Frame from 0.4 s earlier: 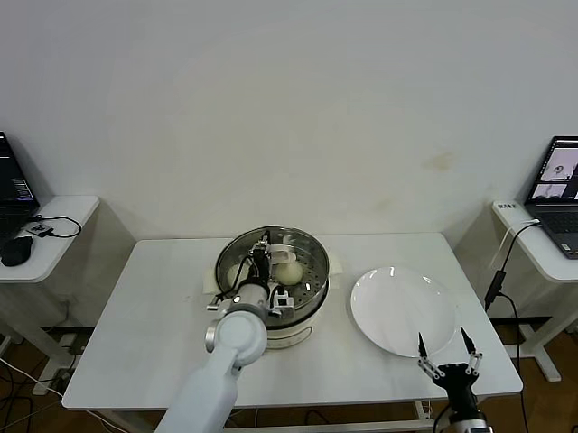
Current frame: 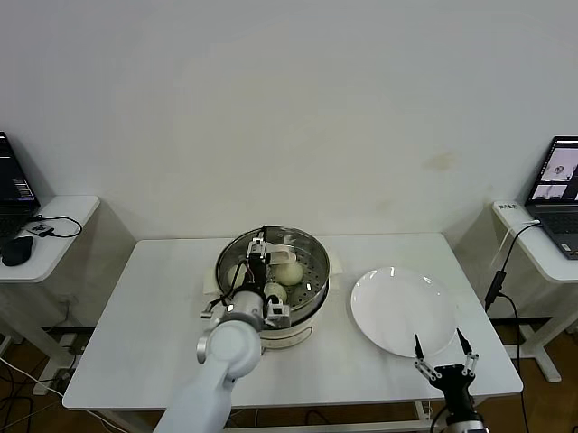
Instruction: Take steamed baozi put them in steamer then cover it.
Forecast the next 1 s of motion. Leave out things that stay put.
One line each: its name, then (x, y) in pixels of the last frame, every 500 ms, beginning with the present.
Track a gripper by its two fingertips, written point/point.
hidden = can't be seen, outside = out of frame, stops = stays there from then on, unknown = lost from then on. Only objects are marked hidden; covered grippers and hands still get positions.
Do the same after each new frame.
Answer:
robot's left gripper: (266, 226)/(269, 243) (259, 234)/(269, 262) (202, 272)/(235, 295)

